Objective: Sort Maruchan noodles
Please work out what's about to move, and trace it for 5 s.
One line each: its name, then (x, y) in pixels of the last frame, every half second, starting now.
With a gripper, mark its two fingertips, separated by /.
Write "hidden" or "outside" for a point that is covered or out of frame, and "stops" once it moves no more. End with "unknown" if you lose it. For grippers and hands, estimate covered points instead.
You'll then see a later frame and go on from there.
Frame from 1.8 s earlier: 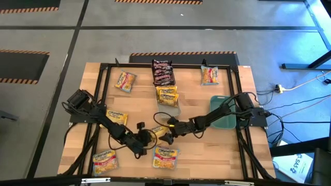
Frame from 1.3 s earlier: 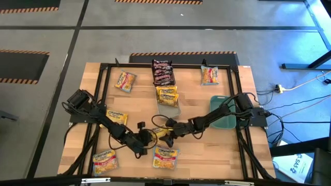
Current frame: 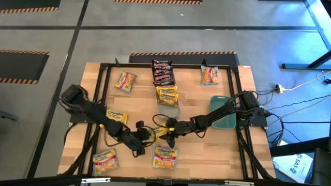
yellow Maruchan noodle packet: (159, 133) (163, 132) (166, 131) (165, 136) (164, 135) (163, 134) (162, 133) (162, 132) (162, 130) stops
robot's left gripper: (152, 136)/(153, 142) (147, 133)/(147, 140) (150, 129)/(150, 138) (160, 132)/(160, 142) (163, 132)/(162, 143) (163, 133)/(163, 140) (164, 133)/(163, 139) (160, 131)/(160, 137) (158, 127)/(158, 132) stops
robot's right gripper: (159, 137)/(160, 133) (162, 139)/(162, 135) (168, 136)/(168, 131) (167, 140)/(167, 134) (165, 139)/(165, 133) (162, 137)/(162, 131) (162, 138)/(163, 128) (172, 137)/(173, 124) (162, 132)/(163, 119) (159, 129)/(160, 117) (158, 129)/(158, 122)

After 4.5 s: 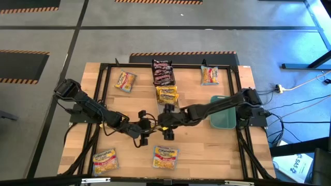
yellow Maruchan noodle packet: (161, 129) (161, 129) (160, 126) (168, 110) (168, 106) stops
robot's left gripper: (156, 126)/(157, 131) (157, 124)/(157, 130) (154, 122)/(155, 130) (149, 123)/(150, 130) (149, 123)/(150, 130) (149, 122)/(150, 130) (149, 123)/(150, 130) (150, 121)/(150, 128) (150, 121)/(151, 128) (142, 127)/(143, 134) (115, 117)/(119, 123)
robot's right gripper: (159, 129)/(160, 117) (158, 129)/(158, 122) (160, 125)/(160, 121) (169, 112)/(169, 108) (168, 103)/(169, 99) (167, 108)/(167, 104) (166, 106)/(167, 99) (164, 103)/(165, 95) (167, 110)/(167, 103) (182, 118)/(182, 112) (182, 138)/(182, 131)

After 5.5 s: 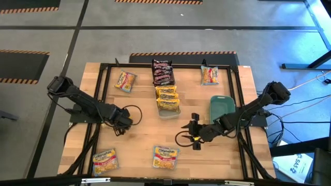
yellow Maruchan noodle packet: (118, 120) (135, 128) (152, 133) (157, 133) (158, 133) (159, 132) (160, 132) stops
robot's left gripper: (116, 119)/(118, 125) (135, 125)/(137, 131) (152, 127)/(154, 133) (159, 131)/(160, 137) (144, 122)/(146, 129) (147, 130)/(149, 136) (149, 131)/(150, 138) (151, 130)/(152, 136) (149, 125)/(152, 133) (148, 128)/(151, 135) (149, 129)/(153, 134)
robot's right gripper: (182, 136)/(182, 129) (181, 136)/(181, 129) (180, 136)/(180, 129) (179, 137)/(179, 130) (172, 141)/(172, 135) (172, 132)/(173, 126) (179, 130)/(181, 123) (172, 136)/(173, 130) (169, 140)/(169, 132) stops

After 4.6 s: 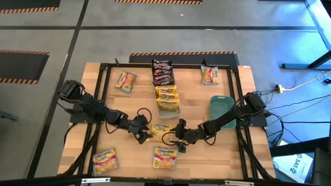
yellow Maruchan noodle packet: (162, 133) (162, 133) (163, 134) (164, 135) (165, 138) (166, 139) (168, 135) (168, 134) (170, 129) (169, 111) (169, 109)
robot's left gripper: (149, 129)/(152, 136) (150, 129)/(153, 134) (157, 131)/(159, 136) (159, 132)/(161, 137) (160, 132)/(161, 136) (161, 136)/(161, 143) (165, 133)/(166, 140) (167, 133)/(167, 140) (162, 132)/(164, 139) (152, 132)/(153, 139) (154, 132)/(154, 139)
robot's right gripper: (169, 141)/(170, 131) (170, 140)/(171, 131) (170, 140)/(171, 131) (170, 139)/(171, 129) (170, 139)/(171, 130) (172, 143)/(172, 133) (170, 139)/(171, 128) (168, 139)/(168, 132) (169, 135)/(169, 131) (168, 114)/(168, 110) (168, 110)/(169, 106)

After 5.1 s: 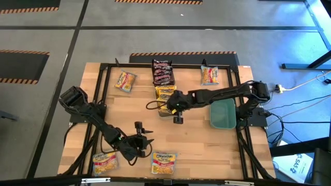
robot's left gripper: (154, 132)/(154, 139) (154, 132)/(154, 139) (154, 133)/(154, 140) (154, 133)/(155, 141) (155, 133)/(156, 140) (150, 116)/(153, 122) (148, 105)/(152, 110) (148, 102)/(151, 108) (150, 128)/(151, 134) (153, 133)/(153, 140) (153, 133)/(153, 140)
robot's right gripper: (169, 111)/(169, 107) (168, 114)/(168, 110) (169, 116)/(169, 108) (174, 128)/(173, 119) (185, 128)/(185, 124) (187, 117)/(188, 115) (182, 116)/(182, 114) (179, 115)/(179, 113) (179, 148)/(179, 146) (171, 167)/(170, 165) (170, 167)/(169, 166)

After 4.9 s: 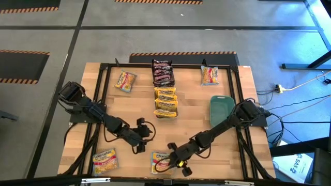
blue-edged Maruchan packet with red stripe: (163, 163) (163, 159) (167, 145) (169, 136) (169, 136) (169, 136) (168, 137) (168, 139) (169, 140) (172, 140) (176, 139)
robot's left gripper: (153, 133)/(153, 140) (153, 133)/(153, 140) (153, 133)/(153, 140) (157, 138)/(157, 145) (159, 138)/(159, 144) (158, 137)/(159, 144) (158, 137)/(159, 144) (158, 137)/(159, 143) (158, 137)/(159, 143) (157, 140)/(157, 147) (155, 142)/(154, 149)
robot's right gripper: (170, 169)/(169, 167) (171, 161)/(170, 160) (174, 143)/(174, 141) (181, 128)/(181, 127) (176, 130)/(177, 128) (174, 133)/(177, 127) (169, 136)/(173, 130) (168, 143)/(171, 137) (168, 141)/(170, 137) (168, 141)/(169, 139) (173, 141)/(173, 141)

